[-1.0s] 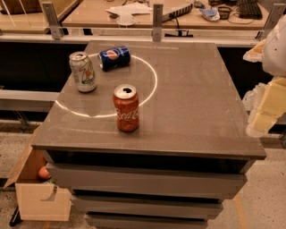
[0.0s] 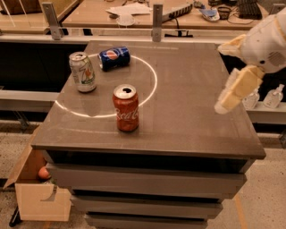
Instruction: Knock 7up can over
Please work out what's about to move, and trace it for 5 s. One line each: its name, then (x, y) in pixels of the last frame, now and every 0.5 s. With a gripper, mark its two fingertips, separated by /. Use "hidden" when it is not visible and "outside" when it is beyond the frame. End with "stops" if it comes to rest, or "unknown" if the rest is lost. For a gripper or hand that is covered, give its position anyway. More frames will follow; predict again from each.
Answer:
white and green 7up can: (83, 72) (83, 72) (83, 72) (83, 72) (83, 72) (83, 72) (83, 72) (83, 72) (83, 72) (92, 68) (109, 58)
robot gripper: (218, 110)/(219, 49) (194, 98)/(196, 44) (175, 92)/(181, 41) (161, 91)/(174, 45) (142, 84)/(162, 45) (119, 80)/(137, 43) (99, 81)/(115, 44) (88, 81)/(100, 48) (79, 79)/(88, 57) (88, 75)/(94, 55) (106, 66)/(110, 46)

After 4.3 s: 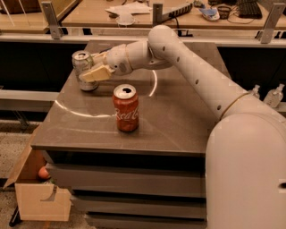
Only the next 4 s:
white and green 7up can: (86, 71) (103, 61) (120, 51) (127, 46) (124, 62) (123, 78) (124, 85) (126, 87) (129, 86)
robot gripper: (81, 78)/(88, 58) (100, 69)/(105, 49) (119, 61)/(121, 40) (128, 57)/(126, 36) (129, 72)/(118, 52) (132, 86)/(117, 68) (134, 91)/(118, 75) (139, 93)/(123, 70) (150, 95)/(135, 51)

